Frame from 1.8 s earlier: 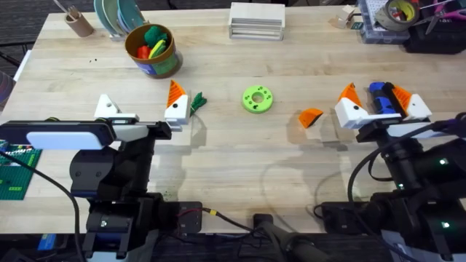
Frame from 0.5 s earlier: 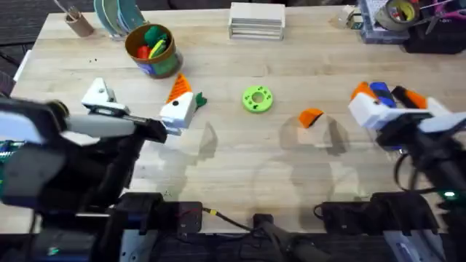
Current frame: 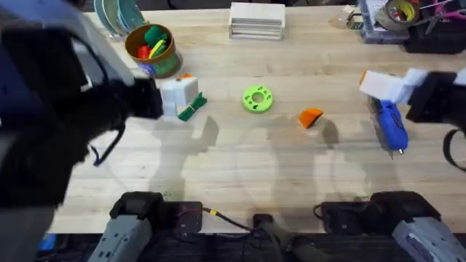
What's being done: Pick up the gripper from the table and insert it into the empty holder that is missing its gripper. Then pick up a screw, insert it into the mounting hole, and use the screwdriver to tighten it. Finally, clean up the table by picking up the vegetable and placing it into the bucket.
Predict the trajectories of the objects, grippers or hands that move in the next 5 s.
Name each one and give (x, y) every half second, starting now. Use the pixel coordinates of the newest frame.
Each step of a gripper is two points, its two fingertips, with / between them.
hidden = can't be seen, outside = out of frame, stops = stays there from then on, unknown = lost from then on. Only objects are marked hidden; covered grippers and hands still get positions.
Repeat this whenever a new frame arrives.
left gripper: (138, 71)/(189, 74) (162, 89)/(195, 93) (175, 98)/(203, 100) (156, 87)/(191, 93) (133, 76)/(187, 84) (119, 70)/(194, 81) (114, 55)/(201, 70) (115, 50)/(203, 66) (116, 57)/(204, 73) (118, 63)/(205, 80) (128, 69)/(209, 87)
right gripper: (363, 74)/(390, 82) (355, 90)/(381, 93) stops

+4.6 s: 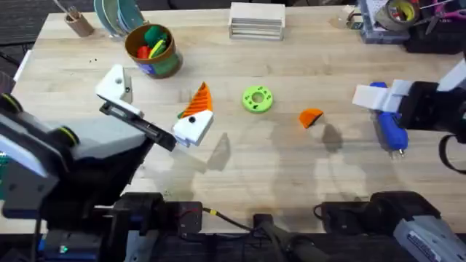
left gripper: (119, 65)/(205, 82) (130, 71)/(210, 89) (141, 77)/(215, 96) (149, 81)/(218, 100) (151, 84)/(218, 102) (153, 86)/(218, 104) (157, 88)/(221, 108) (175, 92)/(234, 125) (192, 100)/(243, 145) stops
right gripper: (354, 93)/(379, 96) (354, 93)/(379, 96) (354, 93)/(379, 96) (354, 93)/(379, 96) (354, 93)/(379, 96) (354, 93)/(379, 96) (354, 93)/(379, 96) (354, 93)/(379, 96) (354, 93)/(379, 96) (351, 95)/(377, 97) (336, 104)/(362, 104)

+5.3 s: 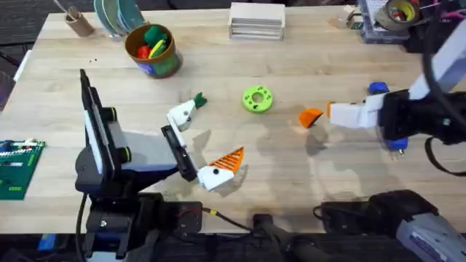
orange gripper finger: (311, 117) (311, 117) (311, 117) (311, 117) (310, 117) (312, 106) (304, 92) (268, 90) (226, 102) (208, 114) (215, 129)
left gripper: (194, 100)/(243, 147) (197, 103)/(245, 151) (199, 105)/(246, 155) (202, 107)/(247, 159) stops
right gripper: (328, 109)/(354, 108) (319, 113)/(346, 108) (311, 116)/(338, 108) (305, 119)/(330, 108) (309, 115)/(320, 112) (312, 104)/(319, 106) (305, 91)/(310, 95) (272, 89)/(277, 94) (232, 99)/(236, 105) (214, 108)/(218, 114) (220, 121)/(225, 127)

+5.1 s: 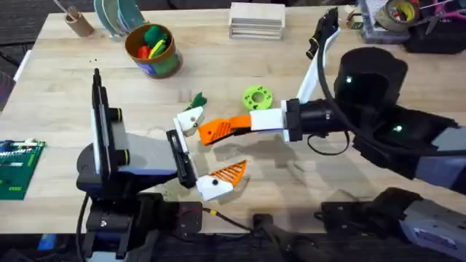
orange gripper finger: (218, 131) (210, 125) (202, 121) (197, 118) (195, 115) (196, 116) (203, 120) stops
left gripper: (202, 107)/(247, 159) (198, 104)/(245, 153) (195, 102)/(243, 148) (193, 102)/(242, 147) (191, 101)/(241, 145) (193, 102)/(241, 146) (201, 106)/(246, 158) (227, 118)/(247, 158) stops
right gripper: (222, 124)/(226, 130) (214, 116)/(218, 123) (206, 110)/(210, 118) (201, 107)/(204, 116) (197, 103)/(201, 113) (197, 104)/(203, 116) (200, 108)/(211, 127) (218, 79)/(233, 101) (230, 52)/(247, 76) (245, 65)/(265, 79) (248, 81)/(269, 83)

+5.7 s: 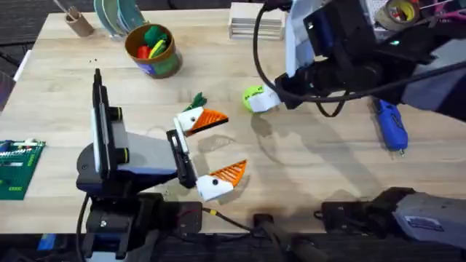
right gripper: (252, 103)/(275, 89) (247, 110)/(271, 91) (242, 116)/(267, 94) (245, 116)/(267, 94) (245, 116)/(267, 95) (248, 114)/(265, 97) (257, 105)/(261, 100) (258, 105)/(261, 100) (257, 105)/(262, 100) (252, 111)/(267, 96) (245, 114)/(269, 93)

